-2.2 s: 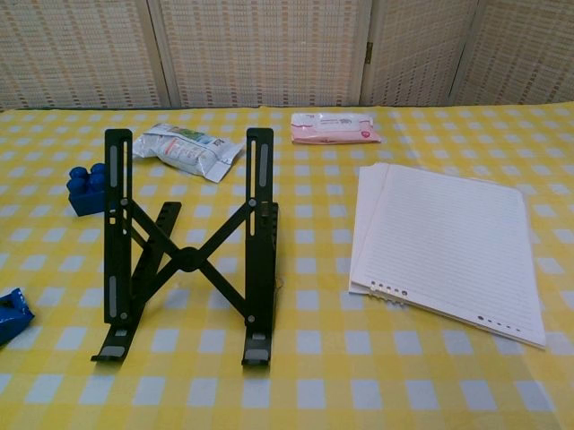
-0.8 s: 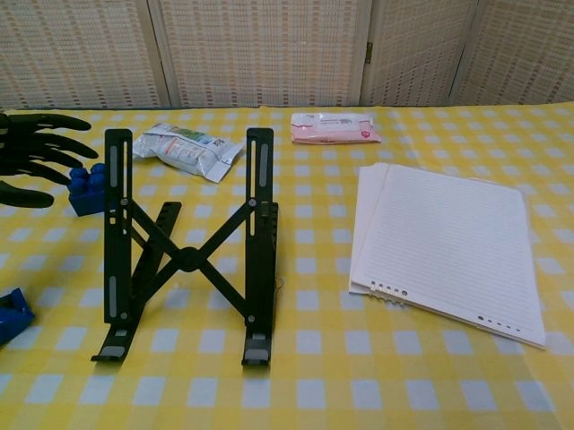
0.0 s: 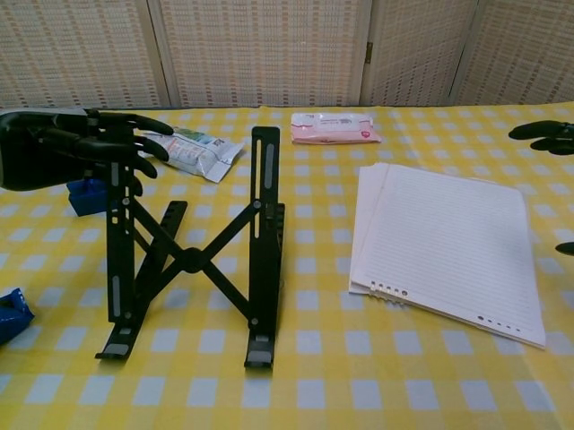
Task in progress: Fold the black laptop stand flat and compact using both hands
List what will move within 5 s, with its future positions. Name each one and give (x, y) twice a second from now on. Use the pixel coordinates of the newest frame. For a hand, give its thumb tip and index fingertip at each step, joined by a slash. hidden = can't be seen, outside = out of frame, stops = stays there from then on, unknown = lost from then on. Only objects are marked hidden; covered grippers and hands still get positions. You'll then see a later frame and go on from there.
black laptop stand: (193, 253) (184, 256) (173, 268) (166, 278) (164, 282) (164, 282) (164, 284) (165, 287) stops
left hand: (135, 152)/(171, 132) (124, 149)/(149, 122) (72, 194)/(128, 154) (36, 234)/(118, 181) (36, 247)/(122, 190) (46, 240)/(126, 188) (48, 234)/(126, 182) (49, 229)/(126, 178) (55, 230)/(133, 179) (62, 232)/(138, 182) (63, 235)/(139, 184)
right hand: (556, 248)/(509, 134) (453, 207)/(408, 111) (400, 189)/(346, 105) (342, 194)/(292, 120) (274, 208)/(237, 149) (274, 236)/(216, 179) (284, 259)/(225, 209) (299, 274)/(236, 222) (311, 323)/(240, 243) (306, 314)/(236, 245) (305, 311)/(235, 251)

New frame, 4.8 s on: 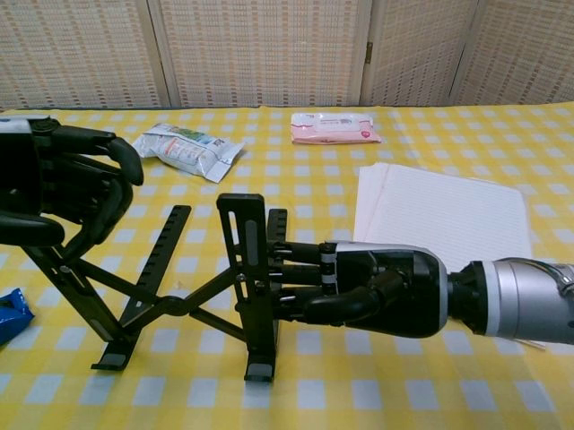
left hand: (63, 234)/(138, 184) (65, 236)/(141, 185) (64, 235)/(139, 184) (62, 233)/(139, 181) (55, 228)/(138, 164) (23, 230)/(119, 137) (0, 211)/(65, 136) (0, 260)/(31, 174) (11, 316)/(51, 242) (49, 338)/(100, 277) (92, 336)/(130, 292)
right hand: (304, 312)/(235, 249) (306, 308)/(235, 254) (304, 302)/(236, 249) (290, 309)/(230, 256) (307, 295)/(238, 236) (352, 227)/(260, 168) (413, 134)/(309, 90) (428, 133)/(333, 74) (437, 137)/(368, 67) (448, 133)/(389, 67) (460, 123)/(405, 58)

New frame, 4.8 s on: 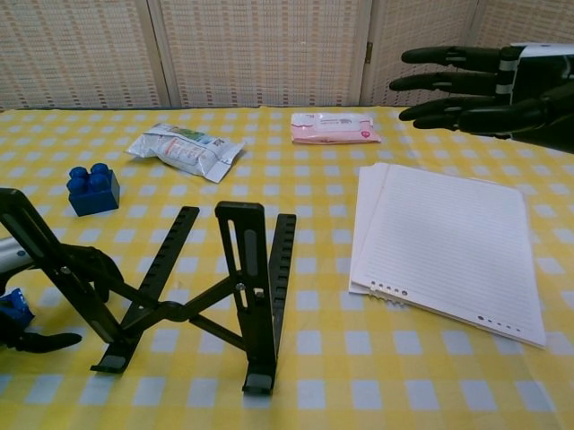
black laptop stand: (162, 291) (163, 290) (165, 287) (164, 285) (161, 286) (161, 287) (161, 287) (161, 287) (175, 272) (203, 286) (208, 288)
left hand: (81, 338)/(121, 288) (109, 333)/(143, 297) (114, 330)/(143, 297) (112, 327)/(141, 297) (110, 326)/(138, 297) (105, 326)/(148, 283) (74, 311)/(126, 249) (35, 283)/(87, 221) (19, 269)/(59, 202) (24, 234)/(68, 176) (73, 220)/(118, 170)
right hand: (458, 123)/(402, 56) (464, 124)/(410, 61) (464, 130)/(412, 68) (463, 132)/(412, 71) (464, 135)/(412, 75) (456, 198)/(397, 114) (391, 304)/(321, 202) (277, 336)/(224, 220) (237, 283)/(216, 175) (320, 182)/(319, 83) (367, 214)/(324, 91)

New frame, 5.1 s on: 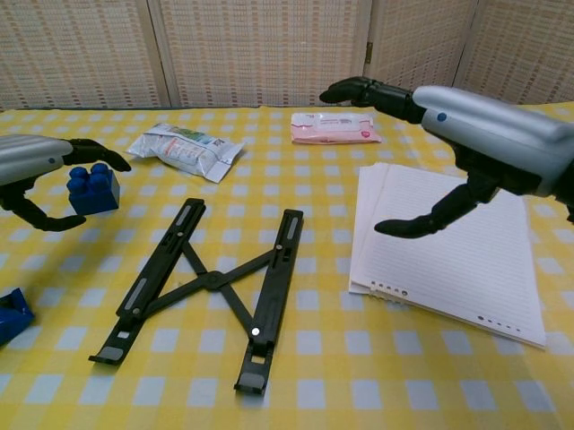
black laptop stand: (208, 288) (208, 288) (208, 288) (208, 288) (211, 290) (222, 294) (222, 295) (221, 298) (223, 303) stops
left hand: (85, 219)/(130, 169) (129, 243)/(178, 176) (150, 248)/(191, 180) (157, 247)/(195, 185) (161, 252)/(199, 192) (170, 257)/(208, 198) (177, 259)/(214, 204) (185, 263)/(222, 208) (191, 274)/(227, 208) (156, 249)/(188, 173) (107, 217)/(135, 136)
right hand: (375, 228)/(320, 98) (361, 273)/(291, 159) (340, 278)/(288, 168) (311, 293)/(275, 193) (301, 296)/(262, 201) (300, 302)/(258, 208) (293, 304)/(247, 211) (281, 305)/(232, 211) (274, 305)/(224, 210) (276, 312)/(207, 221) (296, 319)/(198, 261)

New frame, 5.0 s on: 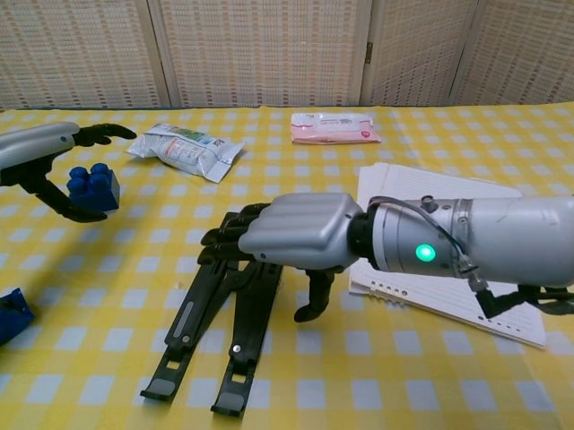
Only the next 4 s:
black laptop stand: (225, 305) (225, 305) (225, 305) (218, 304) (216, 295) (226, 284) (230, 275) (238, 289) (238, 289)
left hand: (107, 217)/(135, 136) (93, 215)/(119, 137) (89, 218)/(114, 141) (84, 219)/(109, 143) (81, 221)/(106, 145) (80, 222)/(105, 146) (80, 213)/(105, 137) (59, 195)/(83, 116) (0, 161)/(17, 81)
right hand: (296, 319)/(198, 261) (275, 325)/(178, 286) (270, 325)/(171, 294) (262, 322)/(165, 288) (251, 314)/(161, 280) (248, 300)/(182, 273) (253, 285)/(195, 255) (298, 254)/(210, 187) (401, 186)/(346, 88)

